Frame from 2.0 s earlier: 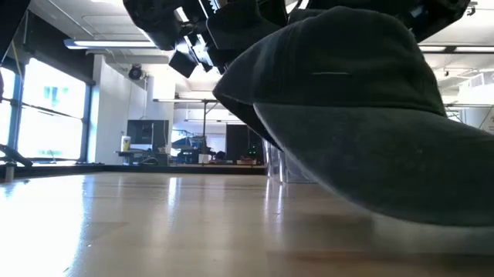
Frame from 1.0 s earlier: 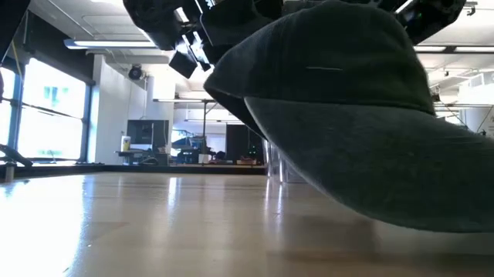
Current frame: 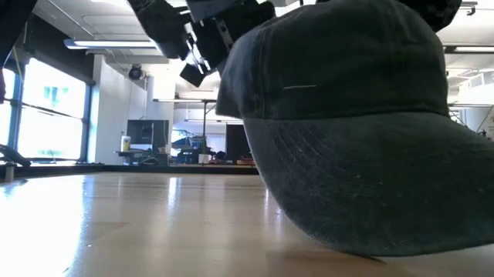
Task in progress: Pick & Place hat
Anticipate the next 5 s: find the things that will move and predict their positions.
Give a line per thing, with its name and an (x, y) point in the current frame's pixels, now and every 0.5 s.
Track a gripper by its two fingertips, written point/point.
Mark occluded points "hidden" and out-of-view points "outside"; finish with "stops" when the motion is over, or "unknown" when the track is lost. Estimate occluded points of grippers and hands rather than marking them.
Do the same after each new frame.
dark green baseball cap: (363, 127) (385, 138) (380, 156) (367, 175) (366, 178) (365, 178) (367, 173) (370, 159) (369, 132) (352, 55) (339, 20)
robot's left gripper: (256, 30)/outside (328, 14)/outside (316, 53)/outside (235, 112)/(228, 69) (174, 138)/(169, 107) (173, 115)/(176, 86) (187, 109)/(188, 78) (187, 109)/(187, 79) (187, 109)/(186, 79) (225, 54)/(223, 15) (251, 2)/outside
robot's right gripper: outside/(388, 27) outside/(372, 35) outside/(332, 70) (334, 55)/(300, 109) (309, 78)/(282, 127) (318, 96)/(285, 144) (328, 82)/(298, 136) (335, 64)/(325, 84) (335, 14)/(332, 21) outside outside

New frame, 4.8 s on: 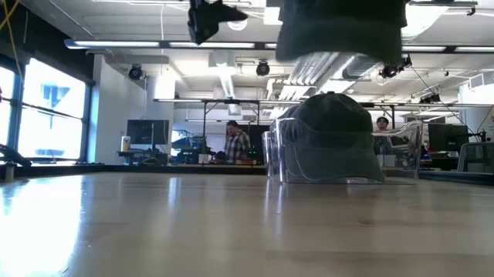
dark green baseball cap: (342, 9) (333, 37) (342, 42) (336, 75) (337, 95) (337, 98) (337, 106) (337, 114) (334, 122) stops
robot's left gripper: (243, 19)/outside (252, 6)/outside (251, 7)/outside (251, 6)/outside (251, 7)/outside (252, 11)/outside (252, 12)/outside (252, 15)/outside (254, 30)/(265, 1) (265, 57)/(279, 33) (271, 94)/(277, 87)
robot's right gripper: outside outside outside (342, 32)/(340, 34) (346, 54)/(344, 56) (342, 49)/(341, 51) (337, 58)/(336, 61) (344, 71)/(343, 73) (331, 82)/(330, 86) (351, 66)/(350, 78) (392, 86)/(388, 92)

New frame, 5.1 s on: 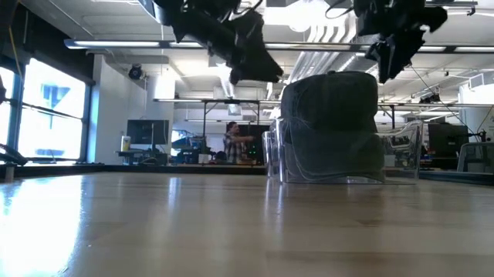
dark green baseball cap: (333, 122) (333, 125) (331, 127) (331, 129) (332, 132) stops
robot's left gripper: (277, 84)/(281, 77) (295, 94)/(302, 85) (295, 78)/(305, 66) (294, 90)/(305, 78) (274, 91)/(288, 78) (280, 99)/(287, 95) (277, 106)/(286, 105) (291, 79)/(298, 70) (305, 115)/(313, 108) (305, 120)/(314, 116) (320, 105)/(329, 96)
robot's right gripper: (393, 89)/(386, 94) (388, 118)/(372, 118) (377, 114)/(376, 114) (384, 127)/(383, 127) (385, 126)/(375, 126) (360, 88)/(355, 99) (353, 107)/(356, 111) (331, 103)/(332, 111) (332, 110)/(330, 117) (330, 107)/(330, 110) (331, 110)/(331, 110)

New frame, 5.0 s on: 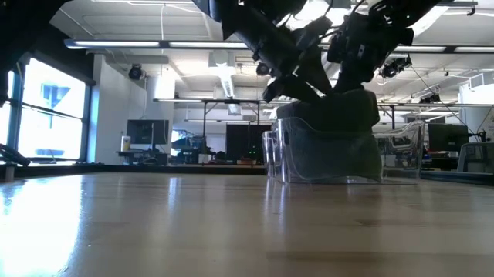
robot's left gripper: (320, 105)/(329, 96) (320, 106)/(329, 103) (313, 80)/(322, 74) (297, 104)/(305, 100) (292, 85)/(300, 80) (288, 50)/(295, 42) (284, 53)/(290, 44) (287, 45)/(295, 33) (295, 37)/(304, 24) (293, 32)/(302, 18) (266, 26)/(275, 14)
robot's right gripper: (331, 110)/(331, 110) (336, 104)/(336, 104) (334, 85)/(334, 94) (361, 98)/(360, 106) (360, 88)/(362, 94) outside/(396, 11) (384, 17)/(381, 25) (398, 32)/(398, 33) (405, 60)/(405, 60) (390, 76)/(390, 76) (390, 81)/(390, 81)

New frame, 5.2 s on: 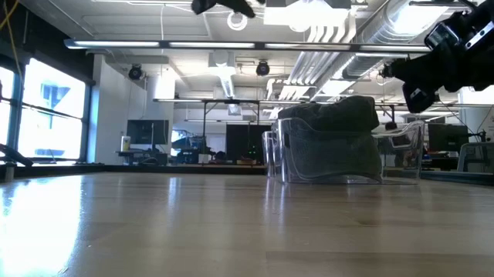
robot's left gripper: (252, 21)/(261, 9) (218, 36)/(225, 22) (179, 51)/(179, 37) (145, 69)/(143, 67) (132, 70)/(132, 70) (128, 69)/(128, 69) (129, 74)/(129, 74) (131, 84)/(131, 84) stops

